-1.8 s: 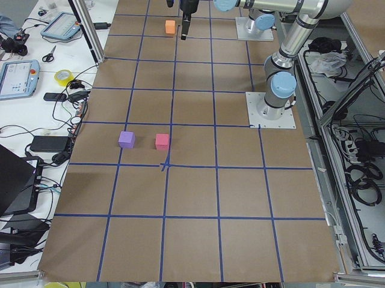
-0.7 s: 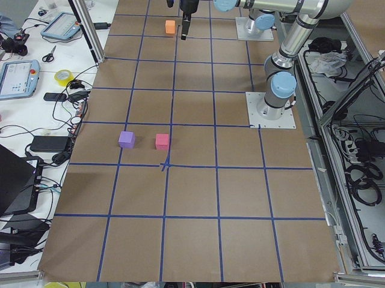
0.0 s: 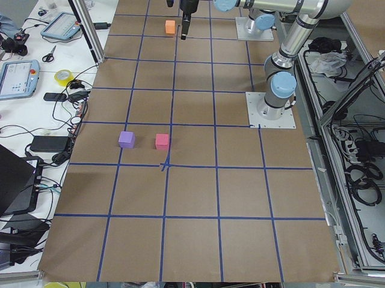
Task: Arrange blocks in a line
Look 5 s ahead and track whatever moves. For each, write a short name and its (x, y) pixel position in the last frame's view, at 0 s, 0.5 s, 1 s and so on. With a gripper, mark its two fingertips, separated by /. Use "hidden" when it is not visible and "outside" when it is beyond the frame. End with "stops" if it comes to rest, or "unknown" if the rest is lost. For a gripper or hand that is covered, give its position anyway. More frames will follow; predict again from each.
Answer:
robot's right gripper: outside outside outside outside outside (170, 7)/outside (166, 18)/(167, 11) (167, 24)/(168, 16) (169, 29)/(169, 21) (169, 29)/(169, 25) (165, 25)/(165, 21)

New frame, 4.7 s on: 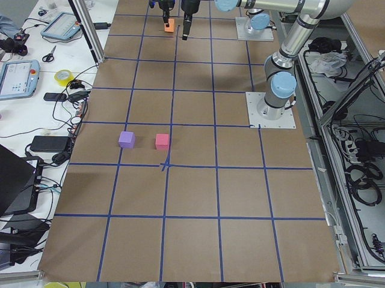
orange block: (170, 25) (166, 36) (162, 46) (161, 54) (161, 59) (161, 64) stops
robot's left gripper: (184, 40)/(185, 29) (184, 40)/(185, 29) (184, 40)/(185, 29) (184, 40)/(185, 29) (184, 40)/(185, 29) (184, 40)/(185, 29) (184, 40)/(185, 29) (184, 41)/(185, 29) (175, 52)/(176, 41) (159, 68)/(160, 57) (155, 67)/(155, 56)
robot's right gripper: (168, 28)/(168, 23) (163, 26)/(164, 22) (161, 45)/(161, 40) (160, 60)/(160, 55) (162, 66)/(162, 61) (160, 66)/(160, 58) (156, 52)/(157, 44) (156, 23)/(157, 15) (177, 4)/outside (191, 1)/outside (192, 1)/outside

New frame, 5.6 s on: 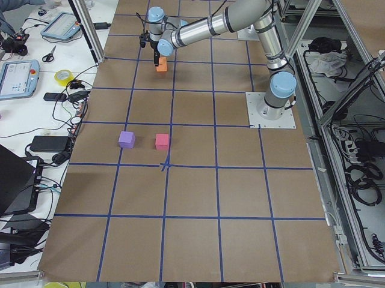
orange block: (161, 64) (161, 64) (161, 64) (160, 63) (157, 71) (150, 91) (144, 111) (142, 121) (141, 131) (140, 137) (140, 140)
robot's left gripper: (157, 66)/(158, 56) (161, 69)/(161, 59) (161, 69)/(162, 59) (162, 67)/(162, 62) (157, 68)/(157, 63) (147, 84)/(147, 78) (144, 114)/(146, 108) (142, 135)/(145, 127) (139, 138)/(142, 130) (139, 140)/(142, 132) (139, 144)/(142, 135)
robot's right gripper: (193, 1)/outside (194, 1)/outside (195, 0)/outside (194, 0)/outside outside outside stops

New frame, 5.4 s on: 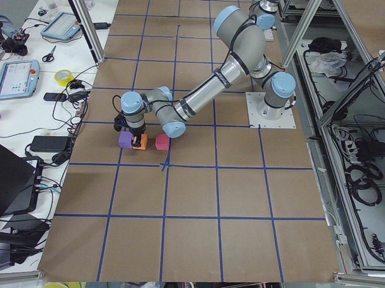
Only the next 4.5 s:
robot's left gripper: (139, 146)/(142, 137) (141, 146)/(143, 137) (143, 146)/(146, 138) (141, 149)/(145, 135) (142, 142)/(147, 127) (153, 120)/(158, 105) (167, 86)/(171, 72) (175, 53)/(172, 41) (183, 34)/(180, 23) (183, 35)/(183, 23)

